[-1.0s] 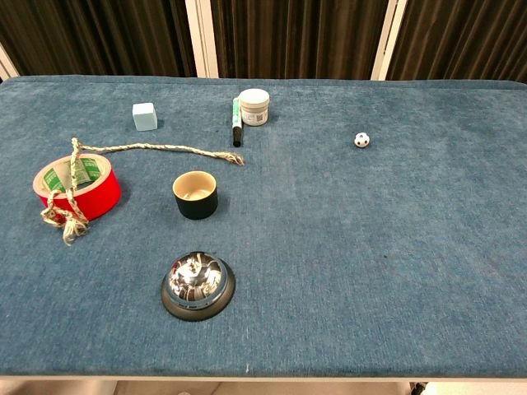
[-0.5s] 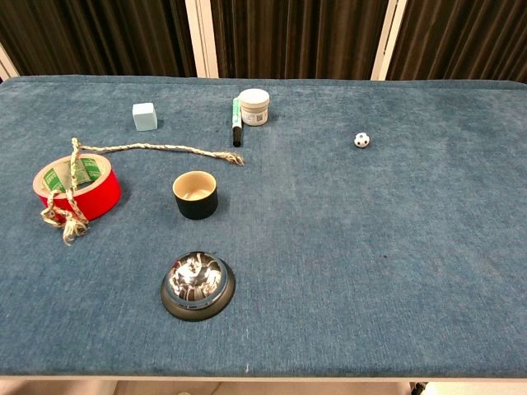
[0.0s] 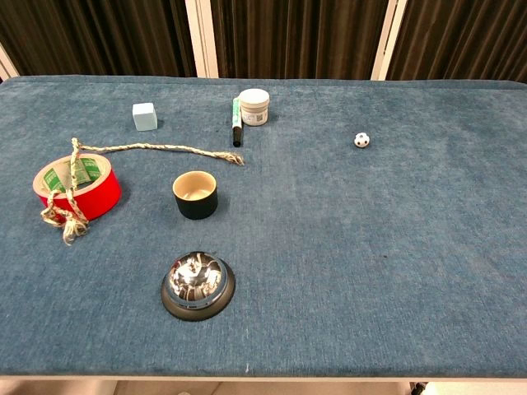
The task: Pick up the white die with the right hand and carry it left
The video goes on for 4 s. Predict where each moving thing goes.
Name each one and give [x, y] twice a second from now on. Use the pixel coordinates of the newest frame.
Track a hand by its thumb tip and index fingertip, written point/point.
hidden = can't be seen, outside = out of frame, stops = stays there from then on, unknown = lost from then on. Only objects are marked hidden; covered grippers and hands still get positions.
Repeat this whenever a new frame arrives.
small white die with black spots: [361, 140] [361, 140] [361, 140] [361, 140] [361, 140] [361, 140] [360, 138] [342, 118] [317, 92]
right robot hand: outside [501, 139]/[487, 105] [427, 129]/[423, 106] [380, 142]/[378, 124] [369, 146]/[367, 130] [364, 147]/[364, 133] [360, 145]/[361, 132] [341, 125]/[341, 112] [317, 100]/[315, 85]

